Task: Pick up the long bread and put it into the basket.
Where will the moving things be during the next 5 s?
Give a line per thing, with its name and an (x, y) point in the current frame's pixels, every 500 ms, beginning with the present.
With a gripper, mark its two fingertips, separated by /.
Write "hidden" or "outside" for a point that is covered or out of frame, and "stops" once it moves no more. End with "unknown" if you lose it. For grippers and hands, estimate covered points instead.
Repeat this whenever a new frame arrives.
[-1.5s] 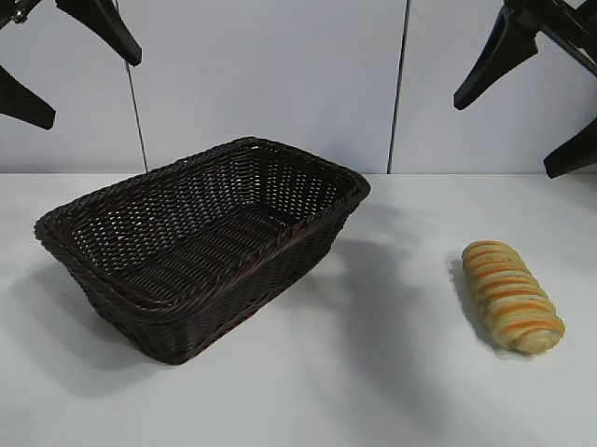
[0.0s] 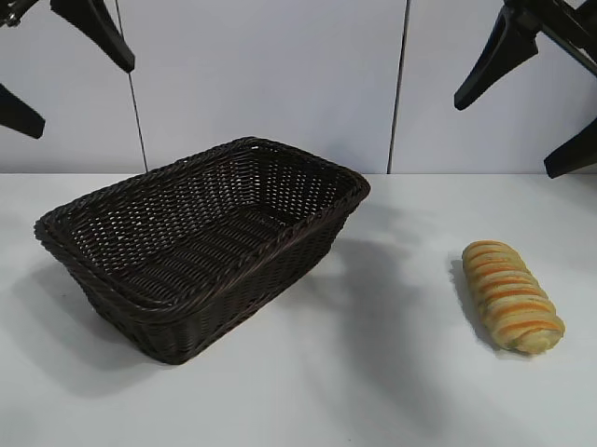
dark wicker basket: (201, 244) (201, 244) (201, 244) (204, 246) (230, 256) (270, 180) (247, 204) (253, 229) (257, 233) (256, 247) (256, 248)
left gripper: (40, 133)/(131, 69) (33, 220)/(128, 156) (26, 306)/(126, 244) (68, 305)/(106, 281) (89, 290)/(111, 279) (124, 201)/(141, 194) (120, 194)/(135, 189) (136, 213)/(149, 209) (140, 216)/(153, 211) (95, 200)/(173, 178) (0, 112)/(55, 103)

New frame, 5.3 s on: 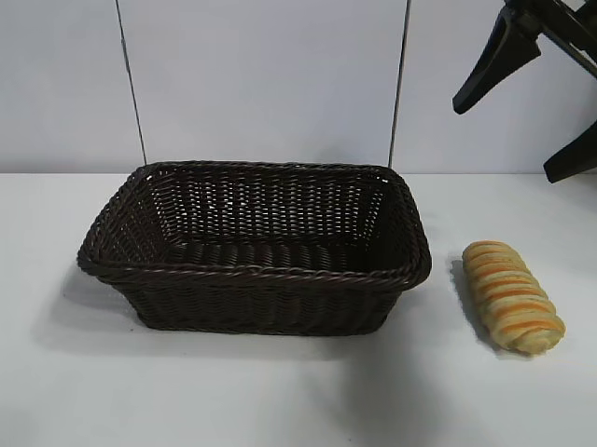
right gripper: (456, 110)/(547, 177) (456, 112)/(547, 179) (456, 113)/(547, 179) (456, 113)/(547, 179) (456, 114)/(547, 179) (460, 114)/(551, 176) (464, 114)/(557, 172) (462, 151)/(555, 194) (455, 222)/(545, 239) (468, 266)/(559, 262) (478, 285)/(554, 280)

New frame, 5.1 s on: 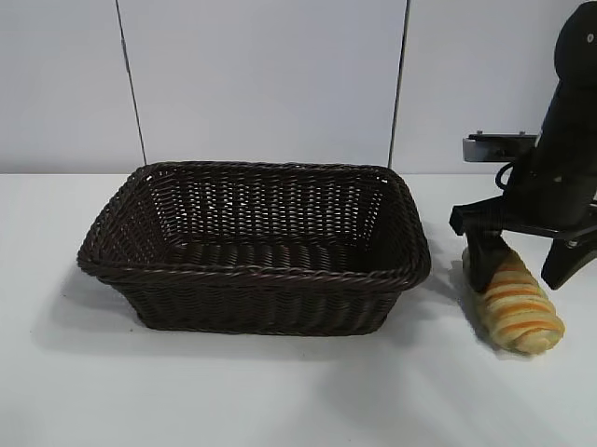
long striped bread: (511, 297) (519, 291) (530, 177) (475, 137) (360, 177) (289, 228) (279, 255) stops
right gripper: (479, 290)/(550, 285) (507, 287)/(534, 277) (517, 172)/(544, 162) (464, 133)/(488, 124) (354, 179)/(369, 169) (284, 235)/(295, 225) (257, 226)/(278, 206) (274, 114)/(345, 100) outside outside outside

